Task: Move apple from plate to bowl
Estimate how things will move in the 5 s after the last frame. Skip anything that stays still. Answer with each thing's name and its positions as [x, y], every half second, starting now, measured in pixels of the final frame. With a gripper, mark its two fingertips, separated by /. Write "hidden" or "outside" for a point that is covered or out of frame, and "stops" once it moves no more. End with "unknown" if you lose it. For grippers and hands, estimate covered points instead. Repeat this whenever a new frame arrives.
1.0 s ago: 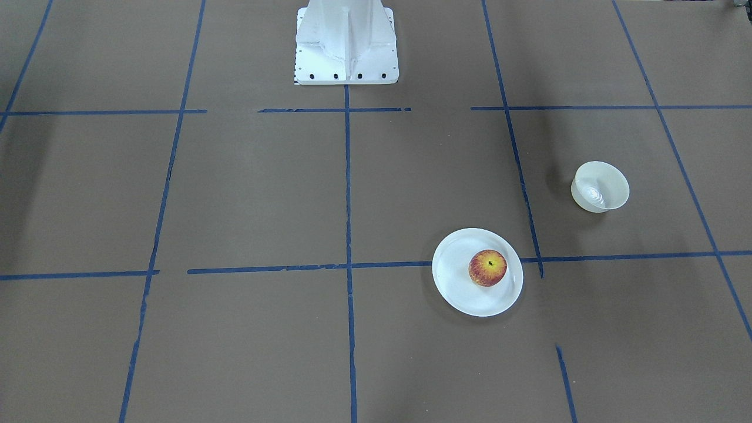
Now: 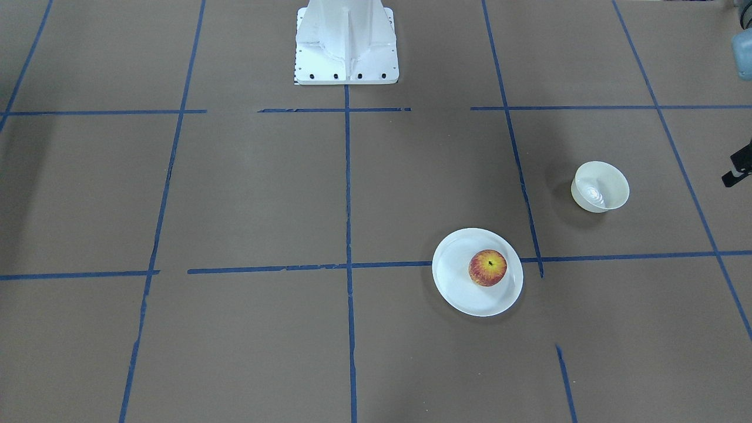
red-yellow apple: [488, 268] [488, 268] [488, 268] [488, 268] [488, 268] [488, 268] [490, 269] [497, 274] [542, 238] [590, 200] [614, 178]
robot's left gripper: outside/[727, 184] [688, 208]/[638, 204] [590, 221]/[543, 220] [535, 238]/[491, 241] [515, 256]/[473, 261] [507, 265]/[466, 270] [505, 269]/[465, 273] [506, 273]/[474, 276] [557, 249]/[524, 250] [606, 198]/[575, 198] [627, 177]/[599, 178]

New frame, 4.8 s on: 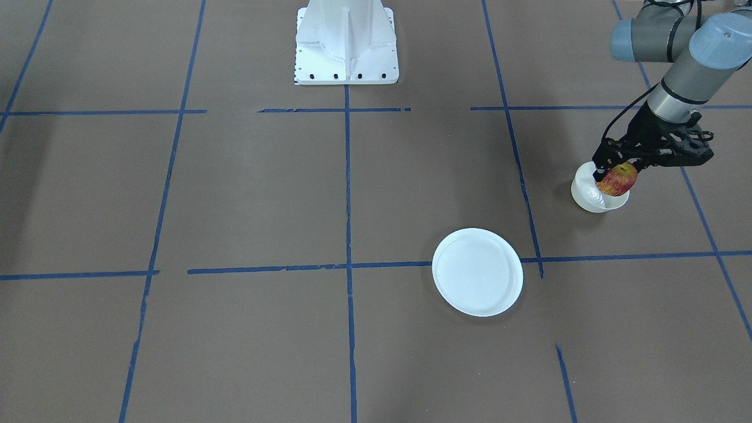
red-yellow apple: [617, 179] [610, 178] [603, 178] stops
robot's left gripper: [624, 182]/[595, 183] [618, 176]/[590, 178] [609, 179]/[582, 180] [615, 178]/[581, 180] [623, 174]/[584, 172] [692, 187]/[643, 180] outside/[746, 175] outside outside stops

